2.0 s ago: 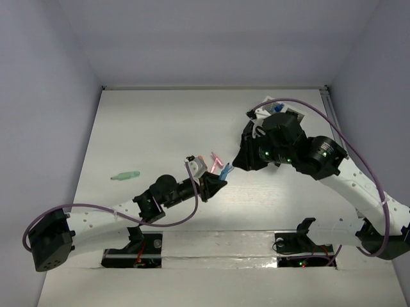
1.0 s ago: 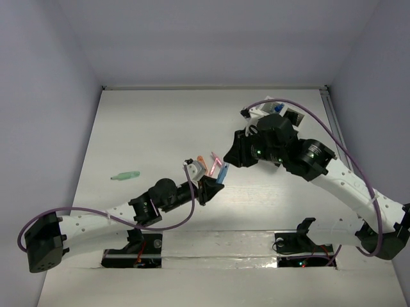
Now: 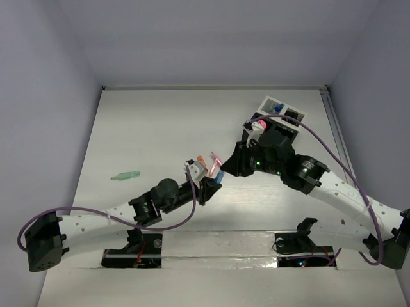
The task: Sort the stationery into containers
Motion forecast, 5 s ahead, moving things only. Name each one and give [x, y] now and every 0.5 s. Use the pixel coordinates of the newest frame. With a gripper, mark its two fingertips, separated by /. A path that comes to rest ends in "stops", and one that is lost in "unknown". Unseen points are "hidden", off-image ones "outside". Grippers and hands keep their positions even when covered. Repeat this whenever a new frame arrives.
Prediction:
blue highlighter: [219, 177] [217, 178] [219, 166] [255, 117] [286, 132] [276, 139] hidden hidden hidden hidden hidden
robot's left gripper: [219, 181]/[221, 183] [215, 182]/[218, 184] [217, 167]/[225, 175] [206, 165]/[221, 182] [198, 166]/[215, 180] [194, 165]/[213, 176] [182, 159]/[202, 165] [182, 158]/[200, 165] [174, 155]/[193, 161] [169, 155]/[188, 159] [173, 157]/[192, 162]
robot's right gripper: [221, 168]/[224, 167] [216, 173]/[220, 172] [220, 155]/[224, 155] [261, 106]/[265, 107] [292, 117]/[297, 119] [277, 123]/[298, 129] [229, 149]/[235, 148] [215, 153]/[223, 149] [210, 172]/[216, 160] [215, 170]/[221, 158] [219, 168]/[223, 160]

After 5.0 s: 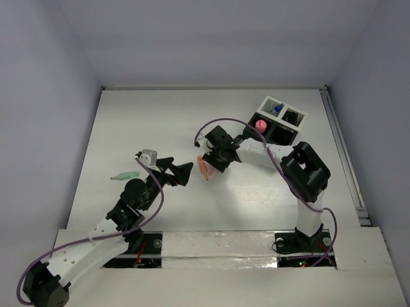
pink highlighter: [215, 164] [212, 162] [212, 142] [211, 150] [209, 158] [212, 167] [212, 166] [213, 165] [214, 163] stops
robot's left gripper: [173, 157]/[192, 162] [180, 160]/[194, 165] [194, 171]/[202, 174] [203, 164]/[210, 166] [204, 158]/[212, 161] [202, 153]/[211, 157] [206, 153]/[208, 155] [207, 151]/[209, 152] [209, 151]/[211, 152] stops
robot's right gripper: [219, 168]/[223, 160] [218, 160]/[219, 159] [213, 146]/[215, 146] [212, 156]/[213, 156] [212, 167]/[213, 167] [215, 178]/[215, 178] [215, 182]/[215, 181] [217, 180]/[217, 180] [217, 179]/[217, 178] [216, 171]/[216, 170] [215, 169]/[216, 168]

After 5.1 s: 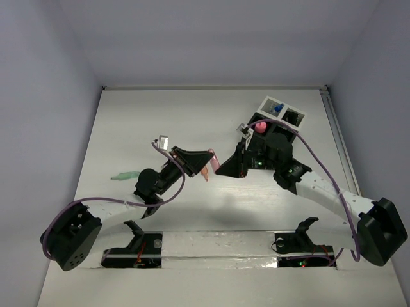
pink highlighter: [214, 161] [211, 155] [217, 137] [259, 121] [283, 122] hidden hidden hidden hidden hidden hidden
orange highlighter: [202, 168] [202, 168] [202, 168] [202, 168] [202, 168] [202, 168] [202, 168] [202, 168] [202, 168] [203, 164] [204, 157]
robot's left gripper: [212, 153]/[213, 154] [209, 148]/[210, 148] [209, 153]/[215, 157] [194, 153]/[210, 163] [189, 164]/[206, 173] [188, 164]/[205, 173] [186, 163]/[204, 171] [175, 160]/[194, 163] [167, 161]/[186, 162] stops
robot's right gripper: [215, 169]/[216, 168] [213, 161]/[214, 160] [219, 147]/[220, 146] [250, 125]/[252, 125] [281, 133]/[283, 134] [279, 139]/[288, 140] [274, 135]/[274, 135] [208, 162]/[221, 158] [192, 160]/[203, 156] [199, 158]/[202, 156] [194, 143]/[197, 141]

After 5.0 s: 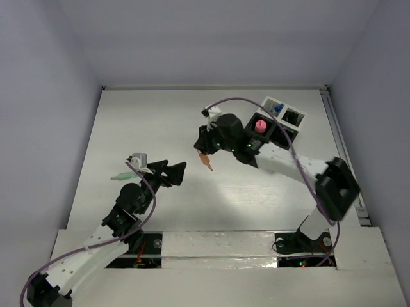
orange highlighter: [204, 157] [203, 155] [207, 163] [207, 167] [208, 164] [212, 155] [209, 153] [209, 149] [208, 144] stops
robot's left gripper: [167, 160]/[185, 162] [176, 161]/[191, 164] [185, 158]/[197, 161] [188, 158]/[199, 160] [191, 158]/[201, 161] [193, 166]/[202, 170] [192, 164]/[201, 167] [196, 160]/[197, 160] [196, 158]/[204, 164] [197, 151]/[208, 157] [203, 148]/[208, 151]
robot's right gripper: [194, 146]/[197, 144] [192, 145]/[194, 143] [198, 150]/[200, 148] [197, 154]/[198, 151] [197, 155]/[198, 152] [201, 140]/[203, 137] [202, 136]/[204, 134] [203, 132]/[206, 131] [203, 126]/[206, 125] [201, 128]/[203, 127] [200, 128]/[202, 128]

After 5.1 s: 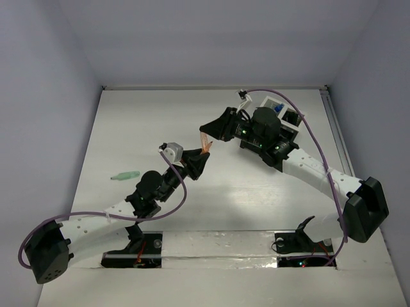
orange highlighter: [206, 144] [205, 143] [205, 141] [205, 139] [203, 140] [202, 142] [201, 147] [202, 148] [208, 134] [241, 108] [281, 135]
robot's left gripper: [203, 149]/[208, 151] [204, 149]/[209, 152] [205, 151]/[207, 152] [205, 148]/[207, 149] [205, 147]/[208, 148] [203, 146]/[206, 147] [201, 149]/[204, 150] [202, 151]/[205, 152] [201, 146]/[205, 148] [185, 158]/[203, 167] [180, 160]/[199, 168]
robot's right gripper: [199, 128]/[202, 128] [199, 127]/[202, 126] [200, 126]/[203, 125] [205, 124]/[208, 123] [204, 126]/[207, 125] [200, 132]/[202, 132] [199, 139]/[202, 138] [200, 143]/[203, 142] [200, 130]/[203, 129] [244, 94]/[248, 96] [291, 118]/[295, 120]

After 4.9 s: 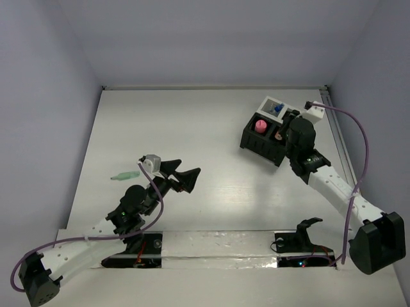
orange highlighter: [280, 134] [283, 140] hidden hidden [285, 143] stops
green highlighter: [126, 176] [126, 176] [126, 176] [126, 176] [126, 176] [126, 176] hidden [152, 184] [178, 178] [188, 171] [190, 169]
robot's left gripper: [181, 160]/[200, 168] [177, 160]/[197, 167] [177, 156]/[198, 160] [120, 139]/[138, 136] [119, 144]/[140, 140] [123, 143]/[145, 140] [129, 145]/[152, 142] [146, 145]/[168, 142] [164, 146]/[182, 145] [181, 157]/[182, 157] [181, 160]/[182, 160]
robot's right gripper: [288, 118]/[292, 120] [287, 123]/[295, 126] [254, 117]/[255, 117] [167, 154]/[171, 149] [137, 185]/[141, 171] [136, 179]/[139, 167] [136, 176]/[137, 172] [162, 185]/[163, 182] [187, 183]/[189, 180] [197, 177]/[199, 173] [200, 175]/[202, 172]

